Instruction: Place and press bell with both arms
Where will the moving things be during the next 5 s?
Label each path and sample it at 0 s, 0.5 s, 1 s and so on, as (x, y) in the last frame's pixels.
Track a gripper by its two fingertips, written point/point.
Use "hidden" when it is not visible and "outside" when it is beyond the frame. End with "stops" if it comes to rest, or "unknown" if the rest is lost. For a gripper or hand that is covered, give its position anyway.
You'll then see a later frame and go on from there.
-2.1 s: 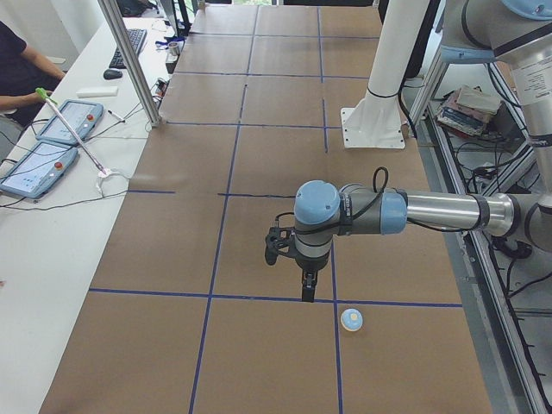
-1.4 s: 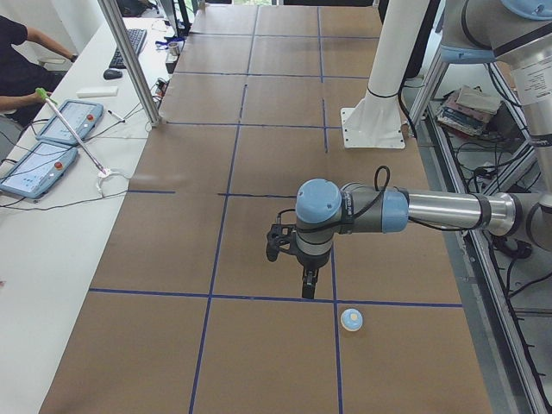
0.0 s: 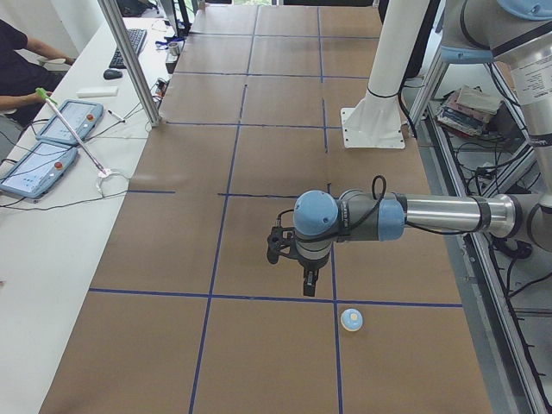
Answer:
small blue bell: (351, 320) (351, 320) (351, 320) (351, 320) (351, 320) (351, 320) (351, 321) (351, 322) (334, 288) (313, 244) (296, 206)
robot's left gripper: (310, 289)/(313, 258) (307, 309)/(311, 279) (315, 321)/(319, 292) (323, 321)/(327, 293) (340, 329)/(342, 301) (347, 329)/(349, 302) (350, 333)/(352, 305) (352, 336)/(353, 309) (346, 325)/(348, 305) (318, 266)/(319, 248) (299, 189)/(298, 174)

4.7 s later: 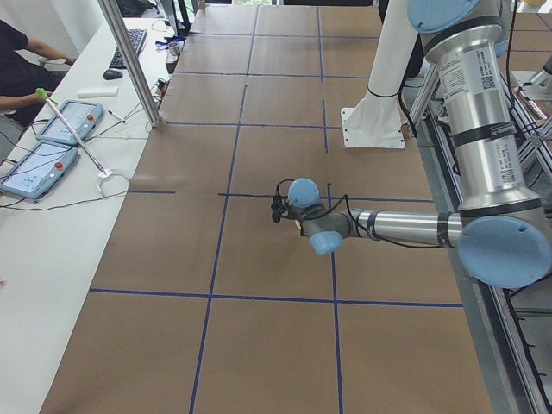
small blue bell: (303, 223) (289, 190) (276, 157) (263, 124) stops
robot's left gripper: (306, 230)/(306, 213) (291, 160)/(289, 147) (270, 131)/(267, 121) (266, 129)/(263, 120) (266, 128)/(263, 119) (266, 127)/(262, 115) (267, 116)/(262, 103) (277, 118)/(271, 102) (279, 126)/(274, 109) (284, 142)/(279, 124) (287, 149)/(281, 132)
robot's right gripper: (300, 1)/outside (301, 1)/outside (303, 1)/outside (304, 2)/outside (305, 2)/outside (305, 2)/outside (299, 2)/outside (275, 22)/(275, 17) (272, 73)/(276, 66) (267, 103)/(272, 95) (264, 109)/(264, 109)

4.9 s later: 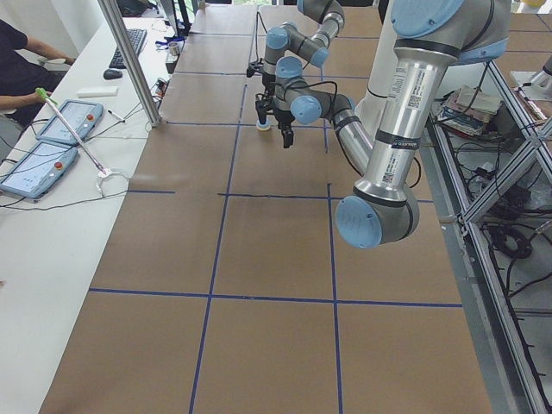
robot's left gripper: (286, 148)/(281, 130) (288, 151)/(282, 134) (288, 151)/(282, 134) (287, 150)/(282, 134) (287, 150)/(282, 133) (288, 148)/(282, 131) (289, 147)/(283, 130) (289, 148)/(283, 130) (289, 148)/(284, 131) (288, 151)/(285, 134) (283, 171)/(285, 153)
robot's right gripper: (265, 108)/(266, 107) (261, 111)/(261, 111) (262, 112)/(262, 112) (263, 113)/(263, 113) (261, 115)/(261, 115) (261, 116)/(261, 116) (261, 117)/(261, 117) (261, 117)/(261, 117) (264, 96)/(264, 96) (271, 67)/(271, 67) (271, 37)/(273, 33)

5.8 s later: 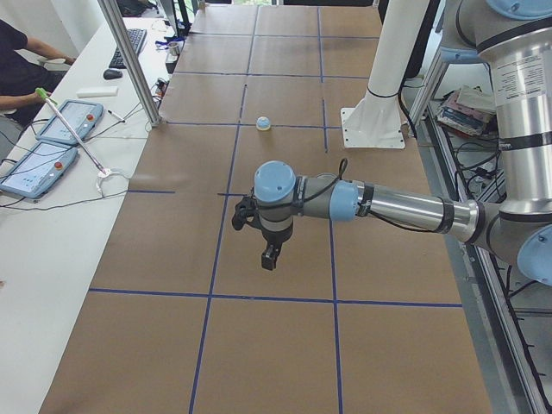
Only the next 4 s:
robot's left gripper: (273, 265)/(284, 238) (280, 309)/(288, 277) (289, 310)/(292, 277) (290, 315)/(295, 282) (287, 307)/(294, 276) (286, 299)/(293, 269) (287, 293)/(295, 263) (289, 287)/(296, 257) (289, 285)/(296, 255)

